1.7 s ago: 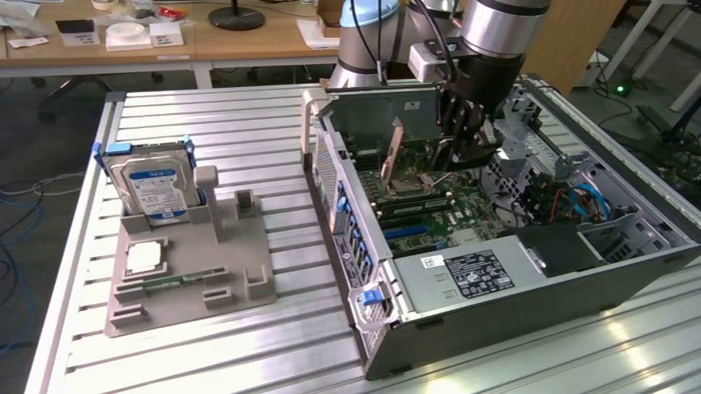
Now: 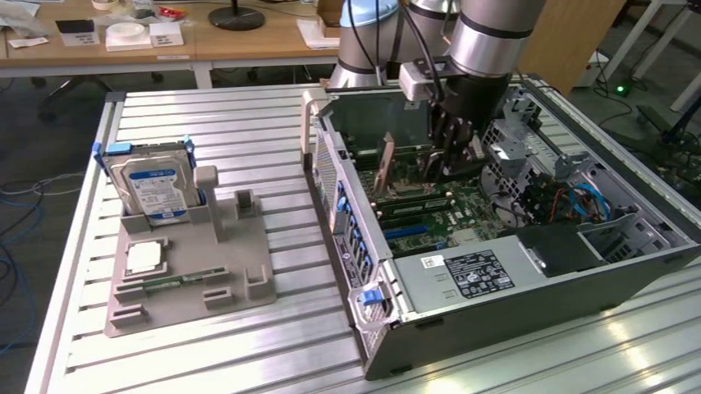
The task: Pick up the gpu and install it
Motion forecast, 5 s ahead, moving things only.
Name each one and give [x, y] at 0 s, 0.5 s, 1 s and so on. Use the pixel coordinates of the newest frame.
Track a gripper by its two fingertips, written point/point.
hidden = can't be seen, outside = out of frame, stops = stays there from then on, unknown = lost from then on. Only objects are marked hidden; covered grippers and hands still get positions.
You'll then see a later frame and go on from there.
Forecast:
graphics card with metal bracket: [433, 165] [431, 168] [430, 170] [430, 173] [425, 178] [421, 183] [419, 188] [417, 192] [415, 197] [413, 202] [411, 206]
gripper: [435, 174]/[440, 183] [433, 176]/[438, 185] [433, 176]/[438, 185] [434, 180]/[439, 189] [428, 185]/[433, 194] [427, 190]/[432, 200] [423, 196]/[428, 206] [421, 201]/[426, 210] [419, 205]/[423, 214] [417, 208]/[422, 218] [414, 212]/[418, 221]

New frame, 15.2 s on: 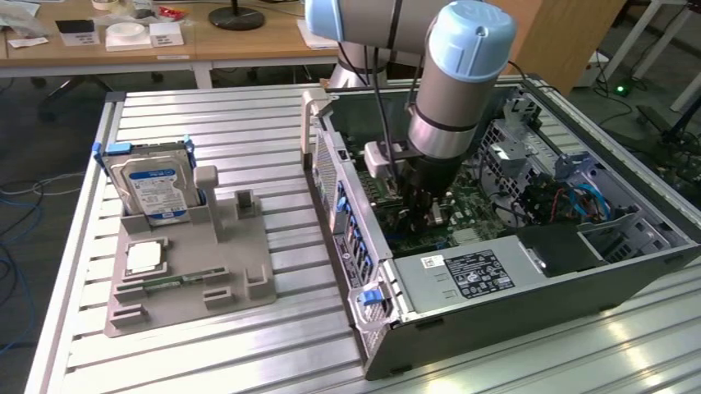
gripper: [405, 226]/[409, 236] [405, 227]/[409, 236] [404, 229]/[407, 238] [403, 229]/[407, 238] [403, 229]/[407, 238] [403, 229]/[406, 239] [402, 229]/[406, 239] [402, 227]/[407, 240] [403, 224]/[408, 236] [406, 217]/[411, 230] [409, 209]/[415, 222]

